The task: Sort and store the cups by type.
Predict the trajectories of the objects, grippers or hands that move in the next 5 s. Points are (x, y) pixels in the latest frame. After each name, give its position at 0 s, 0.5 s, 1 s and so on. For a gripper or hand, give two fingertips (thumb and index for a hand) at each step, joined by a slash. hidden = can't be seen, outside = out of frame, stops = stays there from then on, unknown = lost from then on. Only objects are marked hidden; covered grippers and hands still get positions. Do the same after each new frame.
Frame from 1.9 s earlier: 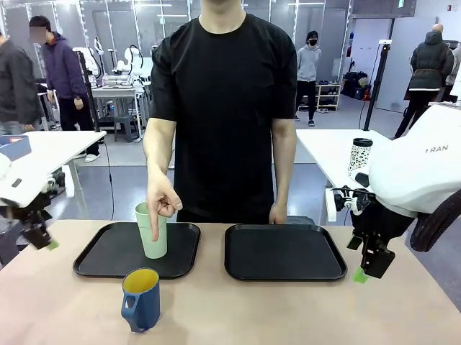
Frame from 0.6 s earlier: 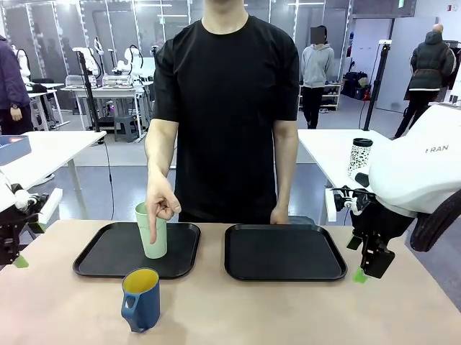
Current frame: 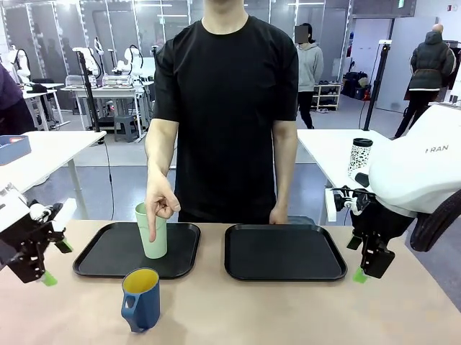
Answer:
robot's left gripper: (54, 283)/(71, 253) (87, 294)/(101, 265) (102, 304)/(115, 274) (98, 313)/(114, 282) (98, 314)/(114, 283) (99, 314)/(116, 283) (105, 316)/(122, 285) (118, 307)/(132, 278) (125, 312)/(140, 282) (131, 314)/(146, 284) (140, 313)/(155, 284)

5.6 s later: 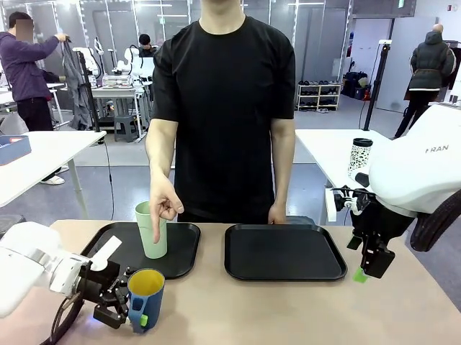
blue mug with yellow interior: (145, 300) (144, 294) (143, 288) (141, 282) (139, 282) (142, 278) (167, 270) (198, 261) (225, 256) (245, 256) (261, 251)
hand on the left: (181, 212)/(156, 242) (179, 216)/(161, 239) (178, 220)/(167, 235) (176, 224)/(172, 231) stops
robot's left gripper: (147, 321)/(163, 292) (157, 313)/(166, 296) (156, 313)/(167, 291) (151, 298)/(162, 276) (148, 299)/(160, 276) (150, 297)/(161, 275) (190, 276)/(192, 258) (233, 266)/(232, 249) (232, 268)/(231, 251) (246, 275)/(243, 259) (289, 254)/(280, 239)

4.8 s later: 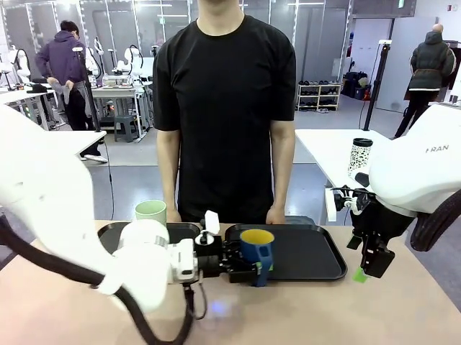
blue mug with yellow interior: (257, 257) (267, 243) (277, 229) (275, 227) (272, 229) (269, 232) (267, 235) (265, 238) (264, 239) (262, 239) (260, 240)
robot's left gripper: (273, 267)/(266, 251) (302, 245)/(291, 231) (296, 233)/(285, 220) (291, 233)/(279, 220) (287, 235)/(276, 222) (284, 237)/(273, 224) (281, 241)/(271, 229) (278, 243)/(268, 231) (278, 246)/(264, 231) (274, 244)/(260, 229) (270, 244)/(257, 229)

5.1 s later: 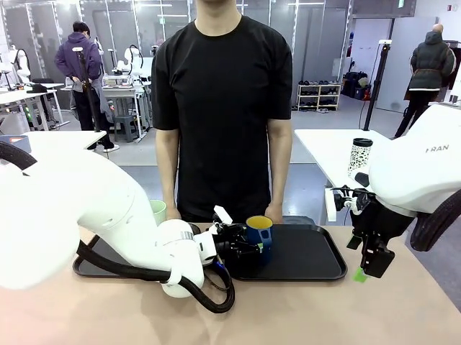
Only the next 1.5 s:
robot's left gripper: (270, 246)/(256, 230) (264, 249)/(251, 233) (252, 248)/(240, 232) (237, 257)/(225, 239)

